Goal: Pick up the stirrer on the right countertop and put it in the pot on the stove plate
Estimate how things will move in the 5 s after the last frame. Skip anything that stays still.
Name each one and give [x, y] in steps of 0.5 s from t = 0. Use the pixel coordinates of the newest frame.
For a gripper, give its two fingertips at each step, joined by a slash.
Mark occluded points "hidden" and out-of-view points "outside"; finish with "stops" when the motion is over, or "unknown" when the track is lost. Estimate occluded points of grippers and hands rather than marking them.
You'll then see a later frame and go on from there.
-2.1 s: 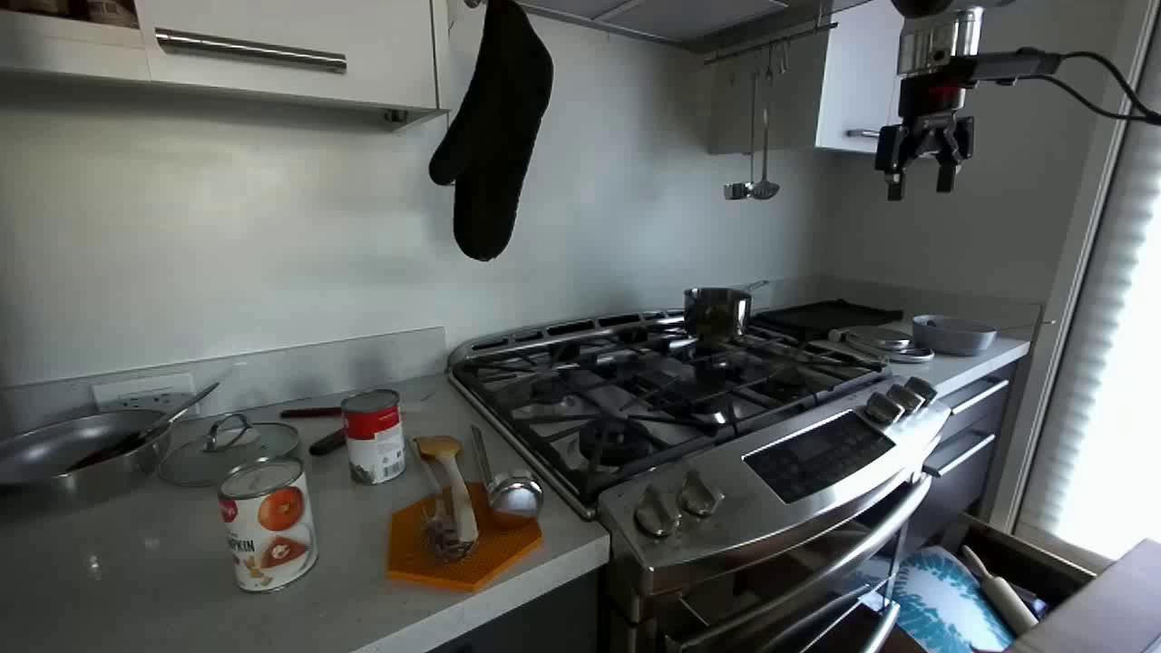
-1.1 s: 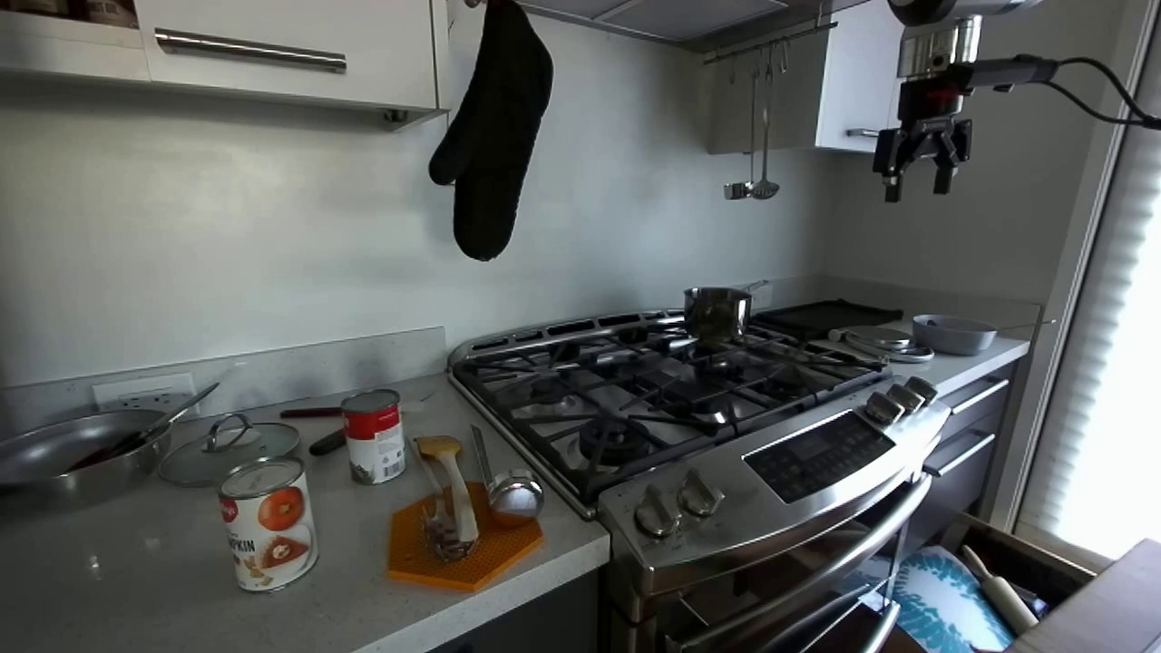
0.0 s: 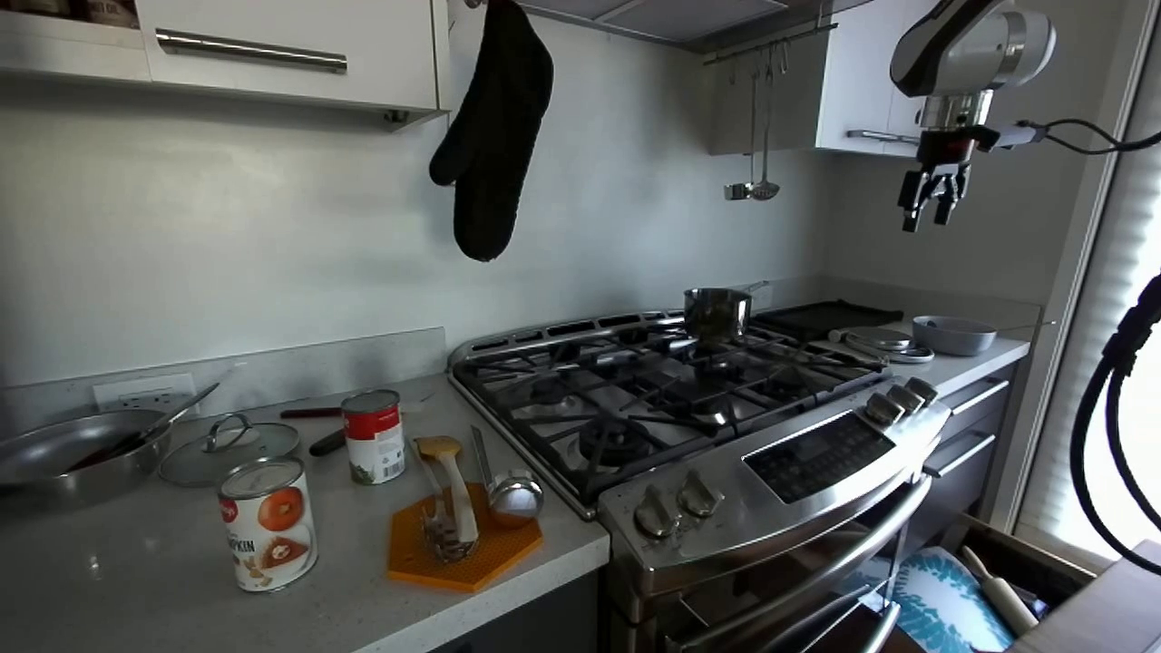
gripper: [939, 224]/[910, 231] [936, 224]/[907, 231] [930, 259]/[910, 266] [913, 294]/[904, 301] [907, 304]/[900, 312] [900, 305]/[893, 314] [881, 324]/[875, 336] [863, 335]/[858, 348] [848, 339]/[843, 354] [848, 351]/[844, 361] [848, 361]/[847, 363]

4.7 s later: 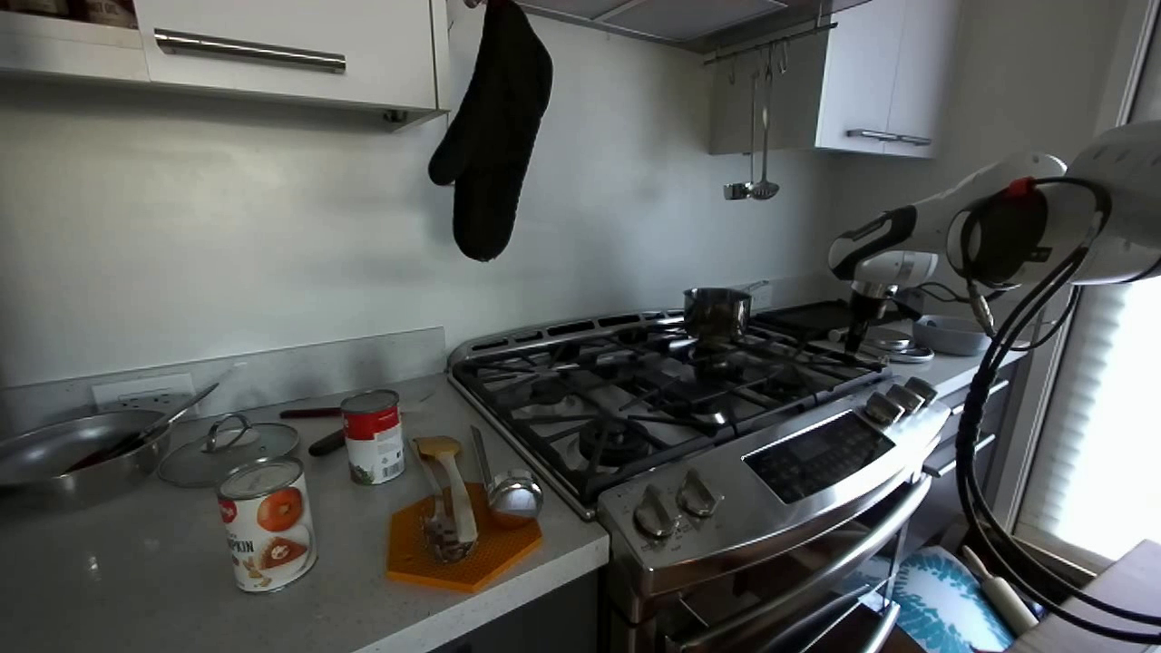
metal wire stirrer: [842, 352] [838, 343] [832, 331] [812, 297] [780, 271] [736, 257] [705, 260] [692, 275] [689, 292] [689, 303] [689, 303]
gripper: [848, 356]/[846, 363] [847, 361]/[847, 361] [843, 332]/[843, 332] [824, 304]/[824, 305] [789, 277]/[789, 278] [744, 262]/[744, 263] [710, 268]/[710, 269] [697, 284]/[697, 285] [698, 288]/[699, 296] [704, 264]/[707, 282] [742, 253]/[743, 273]

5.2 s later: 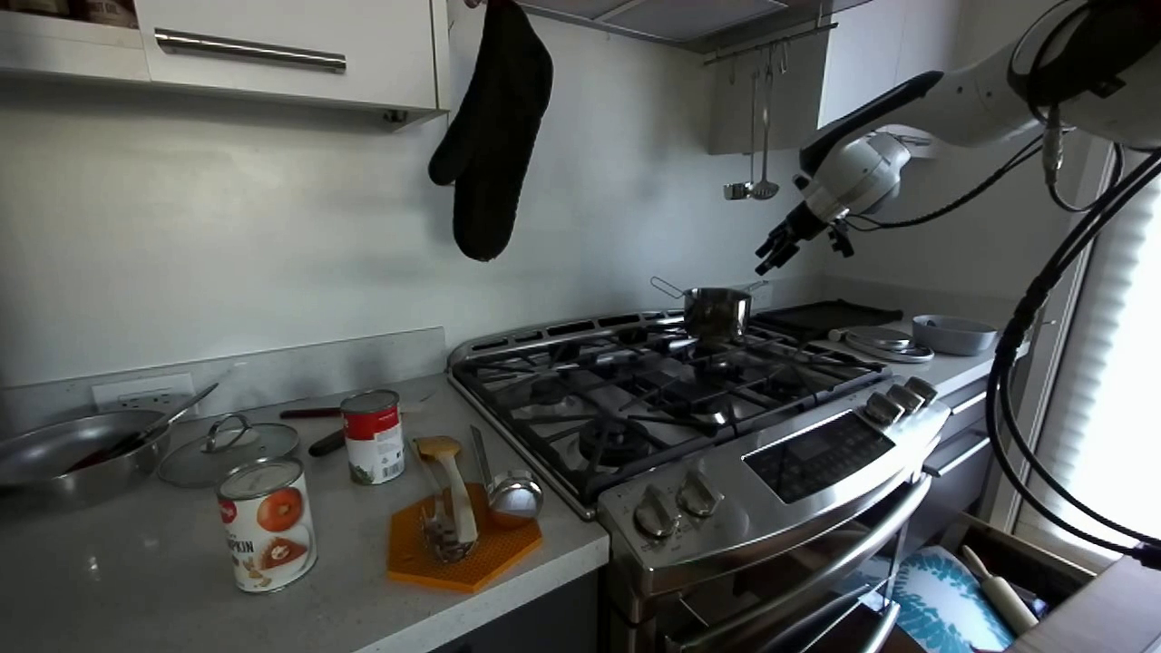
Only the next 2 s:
gripper: [756, 257]/[757, 273] [790, 266]/[783, 277] [816, 274]/[795, 280] [861, 296]/[831, 297] [907, 326]/[873, 325]

